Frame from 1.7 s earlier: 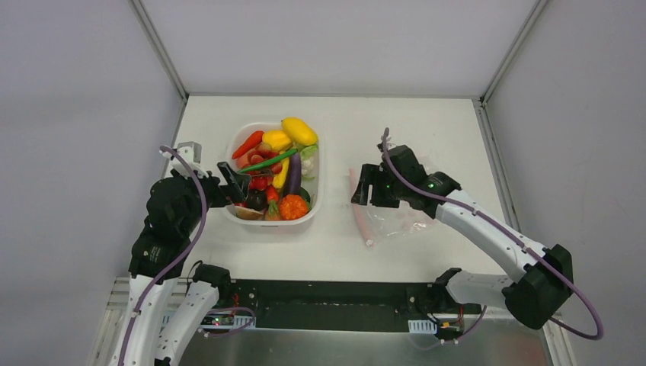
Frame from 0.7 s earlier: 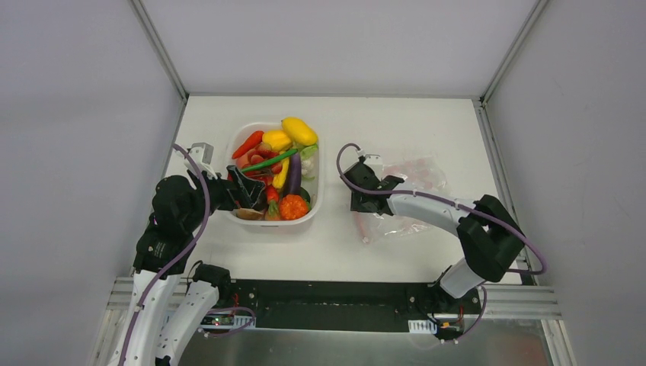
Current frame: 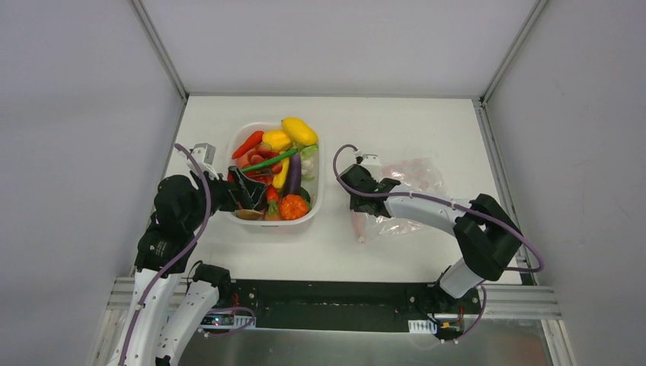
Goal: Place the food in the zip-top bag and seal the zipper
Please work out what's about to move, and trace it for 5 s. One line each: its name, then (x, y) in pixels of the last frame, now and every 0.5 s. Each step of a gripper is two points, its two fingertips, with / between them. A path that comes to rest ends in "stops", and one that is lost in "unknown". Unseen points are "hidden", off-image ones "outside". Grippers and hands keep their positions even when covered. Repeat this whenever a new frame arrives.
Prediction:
clear zip-top bag with pink zipper: (397, 199) (398, 193) (409, 190) (417, 197) (410, 200) (403, 199) (396, 193) (386, 178) stops
robot's left gripper: (239, 183)/(265, 183) (259, 183)/(283, 189) (326, 188)/(348, 205) (331, 189)/(358, 200) (322, 190)/(349, 200) (346, 202)/(363, 207) (359, 201)/(359, 201) (357, 181)/(358, 181) stops
robot's right gripper: (359, 203)/(360, 203) (362, 194)/(363, 194) (377, 187)/(377, 187) (385, 190)/(385, 190) (376, 197)/(376, 197) (372, 195)/(372, 195) (371, 187)/(380, 192) (373, 164)/(388, 171) (366, 166)/(381, 173) stops

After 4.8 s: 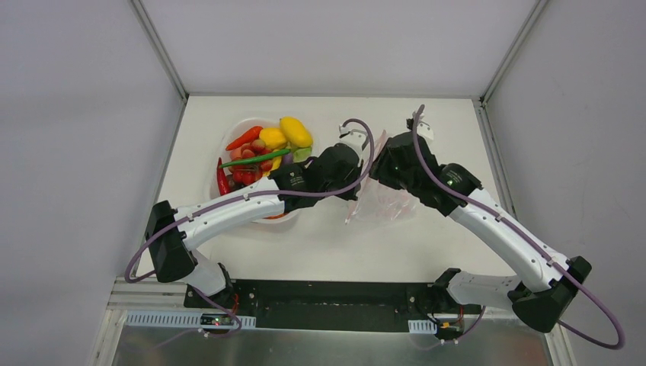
clear zip-top bag with pink zipper: (388, 181) (388, 181) (389, 181) (388, 182) (388, 186) (389, 191) (389, 192) stops
robot's left gripper: (359, 185)/(360, 185) (362, 186)/(362, 186) (362, 186)/(363, 186) (362, 185)/(362, 185) (332, 186)/(333, 186) (331, 186)/(352, 192) (280, 161)/(309, 174) (224, 165)/(250, 177) (220, 148)/(243, 164) (225, 154)/(240, 167) (228, 158)/(238, 167)
robot's right gripper: (369, 167)/(379, 172) (365, 168)/(377, 172) (366, 174)/(371, 176) (373, 181)/(373, 181) (380, 184)/(380, 184) (372, 188)/(372, 188) (365, 188)/(366, 189) (362, 190)/(362, 190) stops

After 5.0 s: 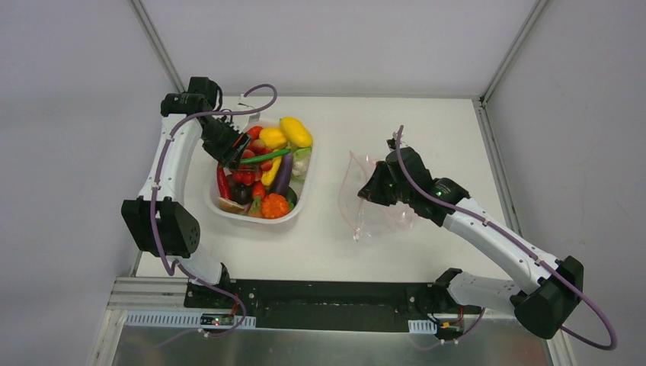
clear zip-top bag with pink zipper: (386, 195) (386, 195) (386, 196) (386, 196) (386, 194) (388, 188) (389, 186) (387, 194) (384, 208) (386, 207) (385, 203)
long green chili pepper: (257, 159) (257, 159) (257, 157) (255, 154) (267, 156) (300, 168) (318, 192) (337, 198) (356, 190) (362, 193) (373, 207)
robot's left gripper: (228, 158)/(238, 167) (229, 162)/(236, 168) (229, 165)/(236, 171) (231, 170)/(233, 171) (223, 173)/(225, 174) (273, 196)/(274, 198) (289, 223)/(291, 224) (309, 219)/(310, 220) (331, 213)/(333, 214) (325, 219)/(327, 220) (338, 211)/(342, 214)
robot's right gripper: (360, 193)/(360, 193) (360, 193)/(360, 193) (360, 193)/(360, 193) (360, 194)/(361, 195) (361, 193)/(362, 194) (366, 185)/(366, 185) (369, 183)/(369, 183) (365, 185)/(365, 185) (357, 190)/(357, 190) (356, 191)/(357, 191) (353, 197)/(353, 197)

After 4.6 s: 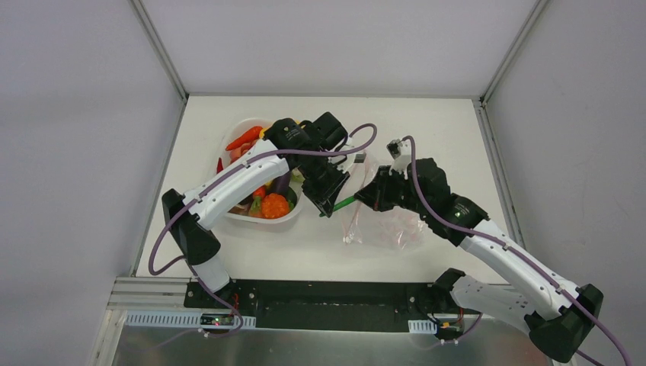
clear zip-top bag with pink zipper: (387, 207) (385, 201) (383, 192) (382, 190) (381, 192) (381, 193) (381, 193) (381, 193) (381, 192) (381, 190) (384, 198)
long green chili pepper: (363, 194) (377, 212) (382, 215) (381, 213) (381, 215) (381, 216) (382, 217) (382, 217) (382, 216) (383, 214) (386, 223)
bunch of red fruit: (250, 164) (250, 164) hidden (250, 164) (250, 164) (250, 164) (250, 164) (249, 162) (270, 157) (317, 166) (343, 176)
robot's left gripper: (330, 214)/(332, 215) (342, 208)/(349, 212) (317, 181)/(338, 195) (266, 163)/(297, 171) (241, 154)/(271, 162) (244, 161)/(264, 173) (251, 165)/(252, 165) (239, 153)/(240, 154) (252, 156)/(254, 157) (306, 165)/(307, 166) (338, 175)/(338, 176)
robot's right gripper: (355, 194)/(355, 194) (353, 196)/(353, 196) (364, 183)/(364, 183) (360, 191)/(360, 191) (359, 192)/(359, 192) (359, 194)/(359, 194) (359, 194)/(359, 194) (359, 194)/(359, 194) (359, 193)/(359, 193) (363, 188)/(363, 188) (360, 188)/(361, 188)

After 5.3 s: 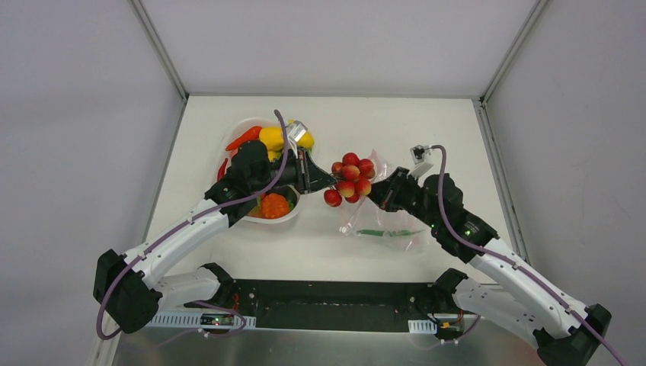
clear zip-top bag with pink zipper: (387, 207) (382, 213) (373, 209) (366, 197) (368, 203) (370, 209) (370, 208) (370, 201) (369, 195) stops
long green chili pepper: (389, 234) (385, 242) (375, 234) (368, 215) (369, 222) (371, 228) (372, 229) (370, 225) (364, 219) (359, 211) (358, 213)
bunch of red fruit: (350, 180) (343, 184) (339, 191) (336, 198) (340, 194) (343, 190) (352, 188) (366, 197) (374, 212) (364, 205) (365, 206)
robot's left gripper: (336, 179)/(337, 179) (327, 185)/(328, 185) (337, 192)/(337, 193) (328, 198)/(330, 199) (332, 192)/(333, 193) (337, 187)/(338, 187) (350, 184)/(352, 183) (351, 184)/(364, 181) (308, 161)/(329, 172) (264, 161)/(294, 165) (289, 162)/(309, 159)
robot's right gripper: (362, 188)/(362, 188) (362, 188)/(363, 188) (356, 188)/(356, 188) (350, 192)/(350, 192) (346, 198)/(346, 197) (346, 200)/(347, 200) (345, 201)/(345, 201) (355, 188)/(355, 188) (374, 162)/(374, 162) (366, 175)/(366, 175) (367, 177)/(367, 177)

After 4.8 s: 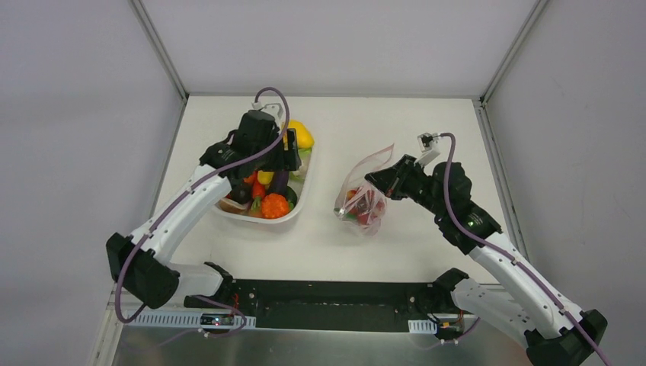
clear zip-top bag with pink zipper: (364, 194) (365, 196) (366, 196) (366, 197) (366, 197) (366, 197) (366, 198) (366, 196) (364, 182) (395, 171) (396, 192)
long green chili pepper: (358, 212) (358, 215) (358, 216) (358, 216) (358, 216) (358, 216) (358, 216) (358, 216) (358, 209) (388, 195) (390, 218)
bunch of red fruit: (364, 205) (365, 206) (365, 207) (365, 207) (364, 207) (364, 207) (364, 207) (364, 207) (366, 205) (391, 190) (405, 210)
white cauliflower with green leaves: (300, 165) (300, 165) (301, 166) (303, 167) (303, 168) (302, 169) (300, 163) (301, 148) (307, 144) (296, 142) (297, 144)
yellow mango: (297, 134) (297, 134) (298, 134) (301, 134) (303, 136) (307, 144) (305, 169) stops
robot's left gripper: (278, 161)/(301, 162) (289, 163)/(305, 157) (292, 164)/(306, 156) (296, 161)/(308, 154) (301, 162)/(302, 162) (294, 163)/(295, 162) (291, 165)/(292, 164) (293, 153)/(293, 153) (296, 150)/(297, 150) (286, 149)/(287, 149) (283, 153)/(284, 153)
robot's right gripper: (366, 175)/(367, 175) (367, 178)/(368, 178) (367, 178)/(368, 179) (368, 181)/(368, 181) (368, 182)/(369, 182) (369, 182)/(369, 182) (369, 184)/(369, 184) (368, 184)/(368, 184) (366, 152)/(366, 152) (404, 150)/(405, 150) (361, 199)/(361, 199)

